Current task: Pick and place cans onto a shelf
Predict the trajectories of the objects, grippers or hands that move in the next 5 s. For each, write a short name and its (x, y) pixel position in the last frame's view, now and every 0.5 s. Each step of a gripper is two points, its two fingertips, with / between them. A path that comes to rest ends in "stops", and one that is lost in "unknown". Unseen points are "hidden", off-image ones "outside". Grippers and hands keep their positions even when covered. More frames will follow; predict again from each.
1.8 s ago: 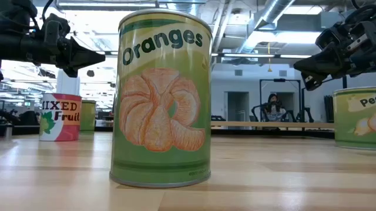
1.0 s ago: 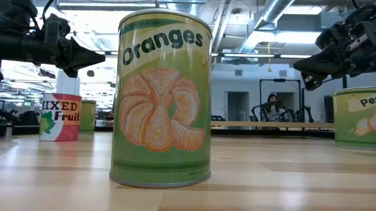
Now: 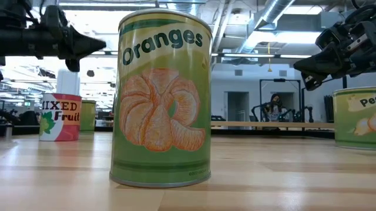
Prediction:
green and red spaghetti can: hidden hidden hidden hidden hidden hidden hidden hidden (220, 83) (221, 87) (222, 94)
robot's left gripper: (106, 48)/(106, 48) (139, 50)/(139, 50) (152, 84)/(152, 83) (150, 104)/(149, 105) (154, 104)/(153, 107) (152, 112)/(152, 114) (155, 106)/(155, 106) (183, 37)/(183, 37) (219, 54)/(219, 54) (232, 82)/(232, 82) (230, 88)/(230, 88)

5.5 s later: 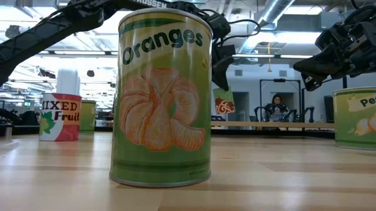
green and red spaghetti can: (224, 101) (224, 101) (223, 101) (225, 103) (226, 104) (226, 106) (225, 108) (226, 108) (227, 108) stops

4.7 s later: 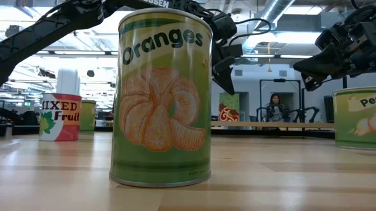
robot's left gripper: (233, 94)/(233, 94) (233, 93)/(233, 93) (231, 93)/(232, 93) (237, 74)/(238, 74) (250, 57)/(250, 57) (234, 40)/(234, 40) (177, 31)/(177, 31) (160, 37)/(160, 37) (160, 38)/(160, 38) (159, 42)/(159, 42) (159, 44)/(159, 44)
robot's right gripper: (296, 66)/(294, 68) (296, 66)/(294, 68) (296, 66)/(294, 68) (296, 66)/(294, 68) (296, 66)/(294, 68) (296, 66)/(294, 68) (296, 66)/(294, 68) (294, 34)/(292, 37) (294, 28)/(294, 28) (338, 21)/(337, 22) outside

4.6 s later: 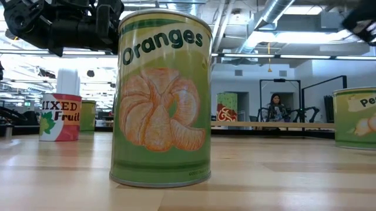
green oranges can: hidden hidden hidden hidden hidden hidden (274, 53) (264, 83) (259, 98) (258, 101) (256, 104)
robot's right gripper: (361, 11)/(360, 11) outside outside outside outside outside (262, 34)/(262, 34) (267, 63)/(267, 64) (260, 83)/(260, 83) (257, 85)/(257, 85) (254, 90)/(254, 90)

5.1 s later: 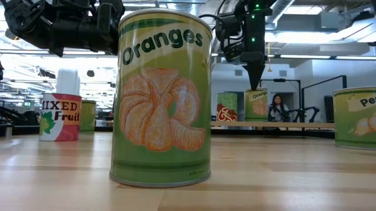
short orange and teal can: hidden hidden hidden hidden hidden hidden hidden (266, 76) (288, 96) (284, 105) (283, 109)
robot's left gripper: (160, 43)/(160, 43) (160, 43)/(160, 43) (159, 46)/(159, 46) (159, 48)/(159, 48) (159, 51)/(159, 51) stops
robot's right gripper: (254, 90)/(254, 90) (252, 85)/(252, 84) (256, 60)/(256, 60) (221, 52)/(220, 55) (193, 93)/(190, 94) (186, 122)/(184, 119) (204, 82)/(204, 82) (276, 56)/(276, 56) (285, 88)/(285, 88) (274, 104)/(275, 104) (272, 105)/(273, 105)

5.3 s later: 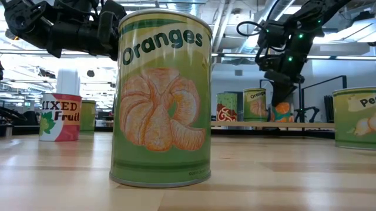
green pears can: (84, 116) (84, 116) (84, 116) (84, 116) (84, 116) (84, 116) (84, 116) (93, 109) (136, 101) (198, 97) (236, 95)
robot's left gripper: (159, 52)/(159, 52) (159, 52)/(159, 52) (158, 53)/(158, 53) (150, 66)/(150, 66) (97, 78)/(98, 79) (91, 96)/(92, 98) (91, 104)/(91, 106) (90, 100)/(90, 100) (121, 64)/(121, 64) (190, 57)/(190, 57) (223, 79)/(223, 79)
robot's right gripper: (273, 105)/(275, 105) (271, 103)/(274, 102) (283, 85)/(286, 84) (277, 56)/(277, 57) (266, 51)/(266, 52) (265, 53)/(265, 53) (265, 53)/(265, 54) (265, 53)/(265, 54) (273, 47)/(273, 47) (290, 33)/(289, 33) (302, 18)/(301, 18)

